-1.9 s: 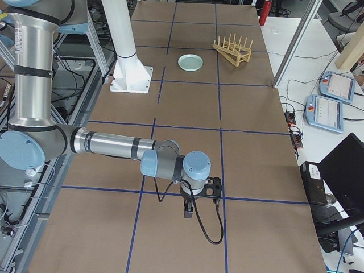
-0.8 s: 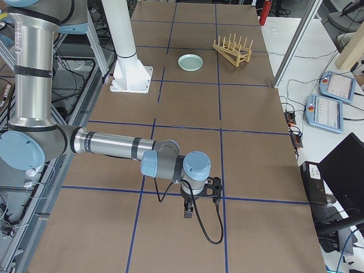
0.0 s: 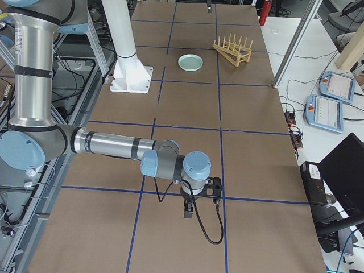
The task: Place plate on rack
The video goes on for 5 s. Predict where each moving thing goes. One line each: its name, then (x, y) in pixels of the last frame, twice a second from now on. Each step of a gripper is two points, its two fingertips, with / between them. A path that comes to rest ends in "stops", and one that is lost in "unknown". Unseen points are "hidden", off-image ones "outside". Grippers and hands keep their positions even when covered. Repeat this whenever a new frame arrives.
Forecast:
pale green plate: (190, 63) (190, 63) (190, 63) (190, 63) (190, 63) (190, 63) (190, 63) (191, 60) (202, 44) (213, 28) (223, 14)
right gripper: (209, 13)/(209, 10) (204, 27)/(204, 24) (200, 42)/(200, 39) (195, 58)/(195, 54) (190, 71)/(190, 67) (190, 71)/(190, 68) (190, 71)/(190, 68) (192, 68)/(192, 66) (203, 48)/(202, 47) (214, 28)/(213, 27) (224, 11)/(224, 10)

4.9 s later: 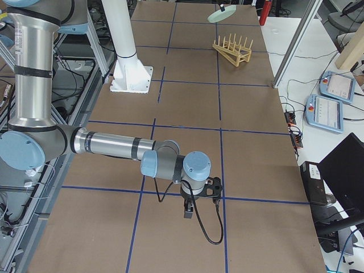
pale green plate: (222, 14) (229, 15) (236, 17) (242, 19) (245, 22) (248, 24) (250, 27) (248, 31) (246, 35) (245, 38) (244, 41)
right gripper: (224, 11)/(223, 10) (231, 10)/(231, 9) (238, 8)/(238, 7) (244, 8)/(245, 7) (247, 11)/(248, 10) (250, 13)/(251, 12) (252, 16)/(253, 15) (250, 21)/(251, 20) (248, 26)/(248, 25) (246, 29)/(248, 26) (244, 33)/(247, 27)

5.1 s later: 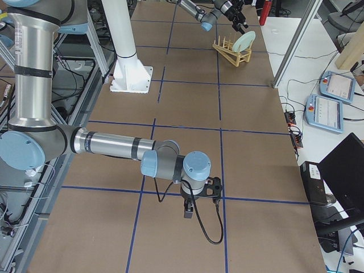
right gripper: (244, 33)/(247, 27) (241, 23)/(244, 18) (237, 14)/(240, 8) outside outside outside outside outside outside outside outside

